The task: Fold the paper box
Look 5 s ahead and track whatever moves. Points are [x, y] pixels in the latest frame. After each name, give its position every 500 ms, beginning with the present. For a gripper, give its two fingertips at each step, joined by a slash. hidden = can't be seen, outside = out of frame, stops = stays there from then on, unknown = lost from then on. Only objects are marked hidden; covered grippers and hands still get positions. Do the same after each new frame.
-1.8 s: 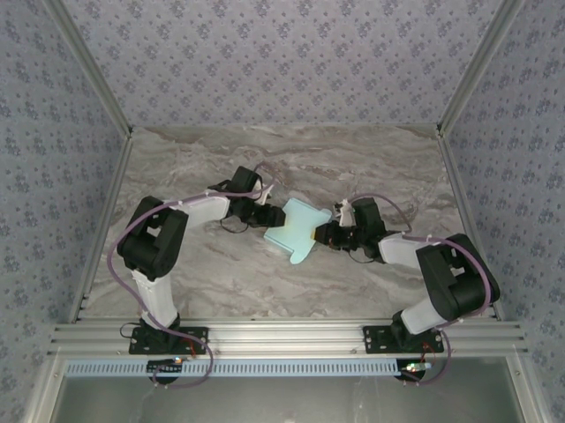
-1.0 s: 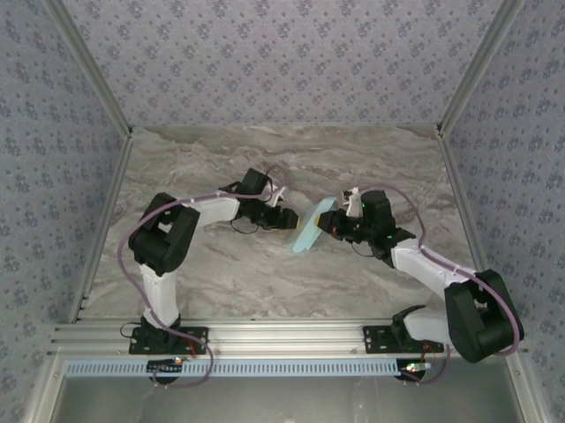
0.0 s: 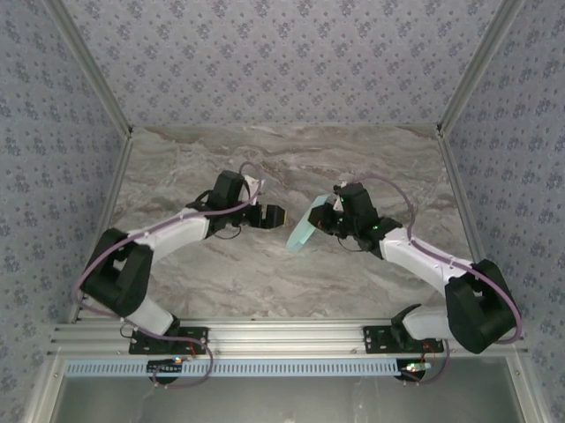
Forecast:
light blue paper box: [308, 224] [307, 223] [307, 222] [305, 220] [302, 218] [300, 217] [297, 220] stops
robot's left gripper: [268, 215]/[285, 217] [282, 227]/[301, 240] [289, 229]/[306, 243] [292, 231]/[303, 240] [284, 225]/[293, 233] [280, 223]/[288, 232] [279, 221]/[284, 230] [270, 221]/[273, 232] [270, 222]/[273, 234] [270, 222]/[273, 233] [274, 221]/[279, 231]
robot's right gripper: [310, 217]/[312, 218] [306, 215]/[308, 217] [306, 215]/[308, 216] [306, 214]/[312, 217] [316, 201]/[330, 206] [335, 198]/[353, 197] [338, 203]/[356, 194] [326, 207]/[336, 194] [319, 210]/[323, 202] [317, 202]/[317, 201] [319, 201]/[320, 200]

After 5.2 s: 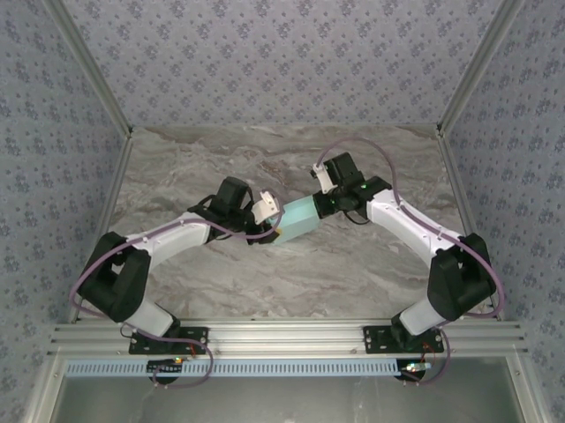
robot's left gripper: [275, 221]/[279, 232] [274, 225]/[279, 235] [274, 226]/[279, 236] [271, 226]/[278, 238] [265, 218]/[277, 236] [254, 221]/[263, 230] [259, 223]/[262, 225] [262, 224]/[262, 224] [264, 223]/[264, 223] stops
robot's right gripper: [318, 203]/[319, 202] [317, 206]/[318, 205] [318, 208]/[318, 208] [316, 211]/[317, 210] [317, 213]/[317, 213] [317, 213]/[318, 213] stops

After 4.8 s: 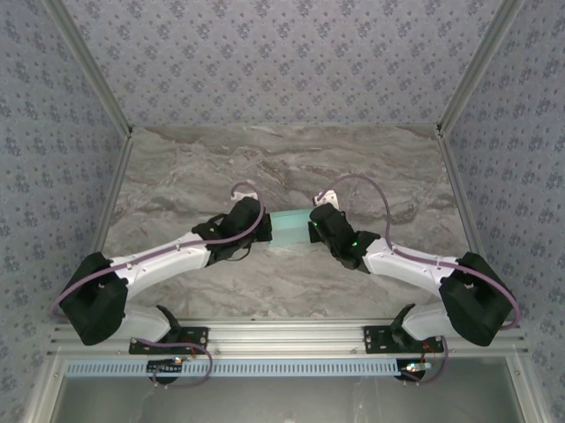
robot's left gripper: [267, 223]/[267, 223] [269, 225]/[269, 225] [266, 227]/[272, 227] [255, 225]/[274, 225] [252, 217]/[270, 215] [259, 221]/[275, 218] [265, 222]/[279, 220] stops
robot's right gripper: [319, 217]/[320, 217] [321, 218]/[321, 218] [321, 219]/[321, 219] [321, 219]/[321, 219] [321, 219]/[321, 219] [321, 220]/[322, 219] [322, 221]/[327, 220] [318, 220]/[333, 215] [322, 201]/[340, 197] [322, 209]/[338, 207] [322, 215]/[336, 215]

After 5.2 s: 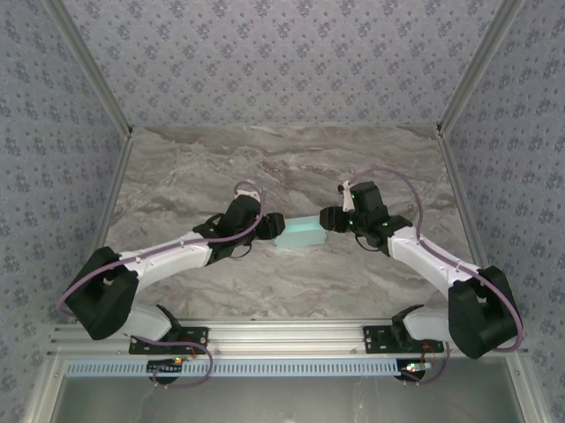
robot's left gripper: [266, 222]/[281, 221] [269, 225]/[282, 223] [271, 225]/[282, 222] [261, 230]/[280, 228] [260, 237]/[279, 233] [267, 239]/[276, 236] [270, 240]/[275, 238] [267, 229]/[270, 228] stops
robot's right gripper: [323, 216]/[336, 216] [322, 220]/[333, 219] [321, 219]/[331, 219] [321, 220]/[331, 220] [321, 220]/[330, 220] [321, 220]/[330, 220] [321, 221]/[329, 222] [320, 222]/[327, 223] [320, 226]/[330, 227] [321, 230]/[327, 231] [323, 230]/[326, 231]

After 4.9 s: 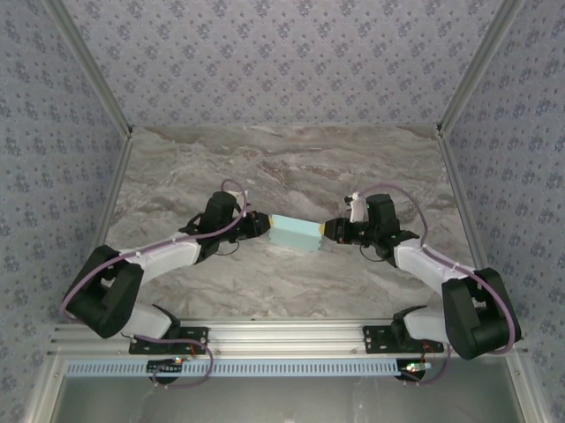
light blue paper box: [296, 233] [297, 234] [301, 222] [300, 207] [296, 214] [294, 221] [293, 218] [292, 205] [291, 196] stops
robot's left gripper: [268, 226]/[270, 225] [268, 226]/[274, 224] [272, 217]/[278, 215] [272, 200]/[278, 198] [270, 211]/[277, 209] [266, 231]/[275, 230] [260, 229]/[275, 227] [268, 209]/[279, 206] [258, 191]/[275, 188] [207, 172]/[238, 172] [160, 202]/[193, 197]
robot's right gripper: [323, 231]/[326, 231] [320, 226]/[326, 227] [323, 211]/[328, 212] [321, 193]/[326, 194] [320, 204]/[325, 205] [319, 227]/[325, 226] [316, 225]/[330, 225] [309, 205]/[318, 206] [314, 181]/[328, 182] [348, 161]/[384, 155] [387, 199]/[421, 199]

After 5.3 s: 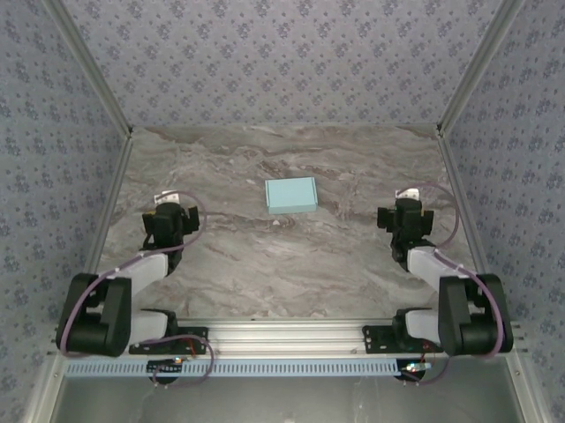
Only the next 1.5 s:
robot's right gripper: [388, 209]/[420, 212] [378, 204]/[408, 205] stops

